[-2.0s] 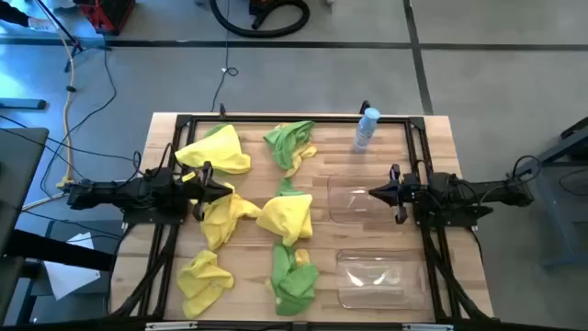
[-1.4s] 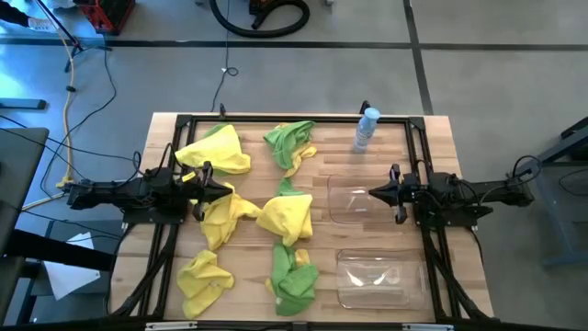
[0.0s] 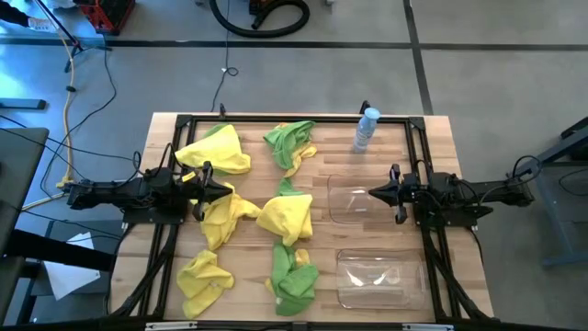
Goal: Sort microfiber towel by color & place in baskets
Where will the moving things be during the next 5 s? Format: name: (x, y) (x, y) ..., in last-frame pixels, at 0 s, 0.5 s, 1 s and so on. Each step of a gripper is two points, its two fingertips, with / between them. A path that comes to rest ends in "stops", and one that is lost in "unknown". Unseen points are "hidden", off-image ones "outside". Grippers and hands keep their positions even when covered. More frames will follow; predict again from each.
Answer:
yellow microfiber towel: (218, 213) (218, 213) (218, 213) (218, 213) (218, 213) (218, 213) (223, 212) (249, 203) (275, 194) (311, 191) (341, 194)
robot's left gripper: (233, 192)/(233, 192) (232, 191)/(232, 191) (231, 185)/(231, 185) (230, 163)/(230, 163) (221, 168)/(224, 177) (202, 180)/(207, 191) (206, 193)/(209, 201) (218, 189)/(218, 189) (249, 167)/(249, 167) (310, 164)/(310, 164) (349, 157)/(349, 157)

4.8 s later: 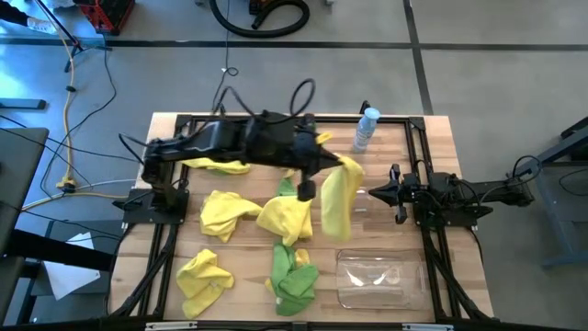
yellow microfiber towel: (340, 195) (343, 193) (348, 204) stops
robot's left gripper: (342, 159)/(342, 159) (350, 176)/(350, 176) (353, 222)/(353, 222) (349, 182)/(349, 182) (352, 207)/(352, 207) (351, 193)/(351, 199) (353, 186)/(353, 193) (353, 179)/(355, 185) (331, 163)/(333, 170) (315, 186)/(315, 193) (268, 181)/(269, 187)
robot's right gripper: (369, 192)/(369, 192) (369, 192)/(369, 192) (369, 192)/(369, 192) (369, 192)/(369, 192) (369, 192)/(369, 192) (369, 192)/(369, 192) (369, 192)/(369, 192) (369, 192)/(369, 192) (369, 190)/(369, 190) (373, 174)/(373, 174) (344, 166)/(344, 166)

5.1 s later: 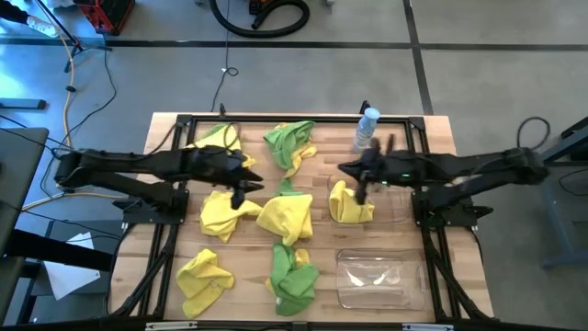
yellow microfiber towel: (287, 217) (287, 217) (287, 217) (288, 201) (290, 184) (306, 183) (332, 192) (359, 201) (369, 204) stops
robot's left gripper: (262, 180)/(263, 187) (243, 177)/(243, 184) (240, 180)/(241, 187) (240, 181)/(240, 187) (240, 181)/(240, 187) (240, 180)/(241, 186) (245, 175)/(245, 181) stops
robot's right gripper: (335, 168)/(335, 168) (300, 185)/(302, 178) (294, 213)/(295, 199) (296, 215)/(296, 210) (298, 191)/(298, 190) (362, 170)/(362, 170) (395, 192)/(395, 192) (380, 205)/(380, 205) (379, 208)/(381, 204) (369, 202)/(373, 195) (370, 210)/(373, 208)

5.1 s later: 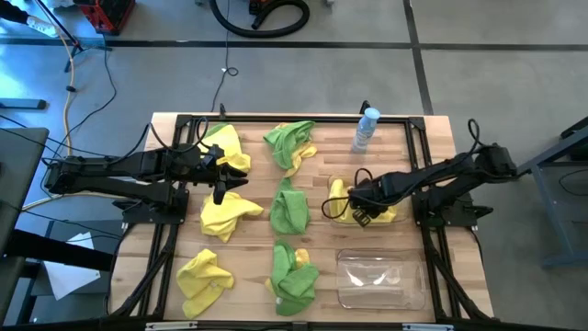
green microfiber towel: (289, 209) (289, 209) (289, 209) (289, 209) (289, 209) (289, 209) (289, 209) (290, 209) (293, 210) (295, 211) (314, 224)
robot's left gripper: (247, 176)/(248, 181) (247, 175)/(249, 180) (261, 180)/(263, 186) (284, 188)/(286, 194) (293, 196)/(296, 202) (293, 206)/(295, 212) (293, 203)/(296, 209) (293, 202)/(297, 207) (294, 217)/(295, 220) (301, 199)/(301, 199) (318, 204)/(318, 204)
robot's right gripper: (370, 211)/(373, 209) (370, 200)/(373, 197) (379, 185)/(382, 183) (381, 188)/(384, 185) (379, 188)/(385, 176) (378, 188)/(385, 174) (378, 188)/(384, 174) (376, 188)/(383, 173) (373, 187)/(380, 172) (371, 188)/(379, 174) (377, 190)/(384, 177)

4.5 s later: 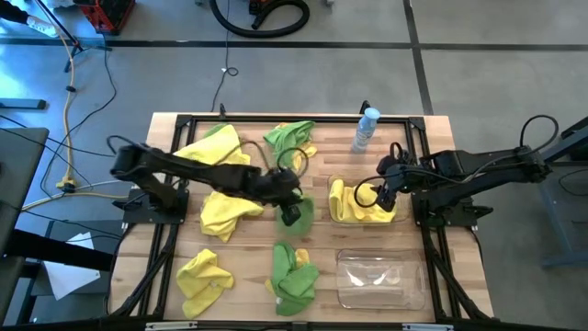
green microfiber towel: (295, 211) (314, 224) (334, 237) (367, 260) (377, 275) (371, 279) stops
robot's left gripper: (301, 199)/(301, 199) (318, 204)/(318, 204) (326, 217)/(326, 217) (374, 255)/(374, 255) (377, 270)/(377, 270) (374, 278)/(375, 282) (359, 261)/(361, 271) (324, 248)/(325, 254) (276, 230)/(276, 235) (262, 224)/(262, 229) (264, 227)/(263, 232)
robot's right gripper: (371, 188)/(379, 174) (377, 190)/(384, 177) (397, 187)/(407, 174) (402, 187)/(411, 173) (406, 188)/(414, 175) (407, 189)/(414, 176) (394, 194)/(400, 182) (369, 204)/(375, 193) (369, 236)/(378, 232) (375, 273)/(382, 272) (387, 278)/(387, 278)

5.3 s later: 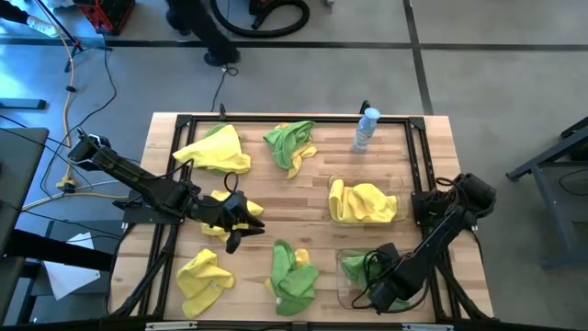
green microfiber towel: (293, 280) (293, 280) (293, 280) (293, 280) (293, 280) (294, 273) (294, 265) (300, 259) (327, 264) (353, 269) (364, 277)
robot's left gripper: (264, 227)/(264, 232) (265, 227)/(265, 231) (259, 226)/(258, 231) (232, 205)/(231, 211) (224, 203)/(223, 208) (223, 203)/(222, 209) (223, 203)/(222, 209) (223, 203)/(222, 208) (224, 201)/(223, 206) (227, 193)/(227, 199) (227, 193)/(227, 198)
robot's right gripper: (396, 274)/(397, 274) (390, 272)/(391, 272) (349, 263)/(349, 263) (300, 256)/(300, 256) (289, 282)/(294, 272) (291, 281)/(298, 268) (290, 265)/(290, 265) (322, 261)/(322, 260) (356, 287)/(356, 287) (393, 265)/(393, 265) (362, 279)/(362, 279)

